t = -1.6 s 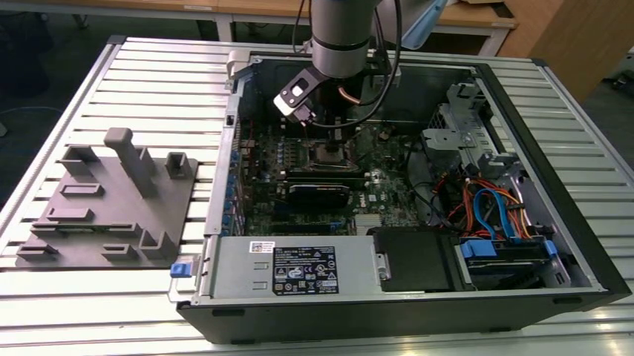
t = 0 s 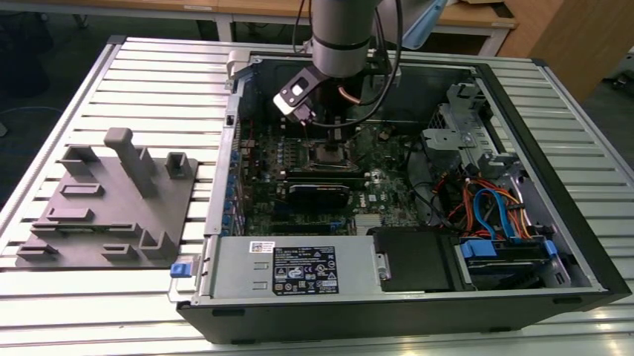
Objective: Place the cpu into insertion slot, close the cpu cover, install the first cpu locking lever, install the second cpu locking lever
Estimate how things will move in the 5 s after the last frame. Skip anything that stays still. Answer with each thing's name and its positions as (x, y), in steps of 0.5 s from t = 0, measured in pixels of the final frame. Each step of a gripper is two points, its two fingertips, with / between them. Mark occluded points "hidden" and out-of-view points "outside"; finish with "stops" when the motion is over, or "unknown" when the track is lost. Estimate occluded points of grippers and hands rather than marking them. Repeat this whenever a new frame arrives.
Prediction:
black robot gripper: (332, 151)/(338, 151) (332, 148)/(338, 148) (332, 145)/(338, 145) (333, 142)/(339, 142) stops

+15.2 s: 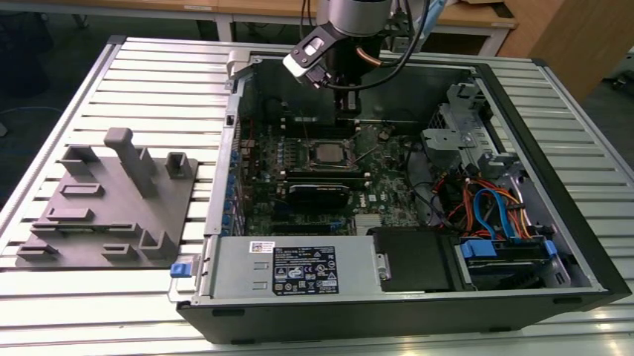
black robot gripper: (343, 123)/(349, 123) (343, 120)/(349, 120) (344, 120)/(350, 120) (345, 121)/(351, 121) (349, 121)/(355, 121) (351, 122)/(357, 122) (352, 122)/(358, 122) (354, 123)/(360, 123) (356, 124)/(362, 124) (359, 126)/(365, 126) (362, 127)/(368, 127)

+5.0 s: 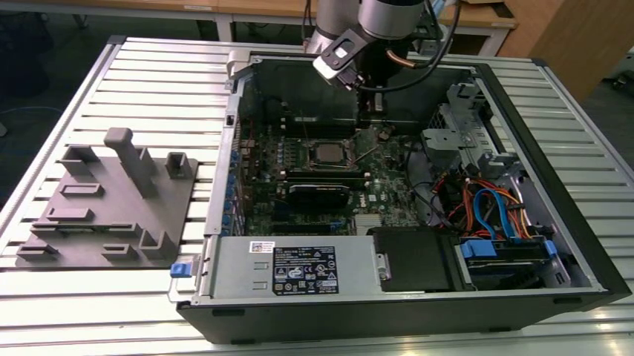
black robot gripper: (362, 127)/(368, 127) (369, 128)/(375, 128) (376, 130)/(382, 130) (377, 131)/(383, 131) (377, 133)/(383, 133) stops

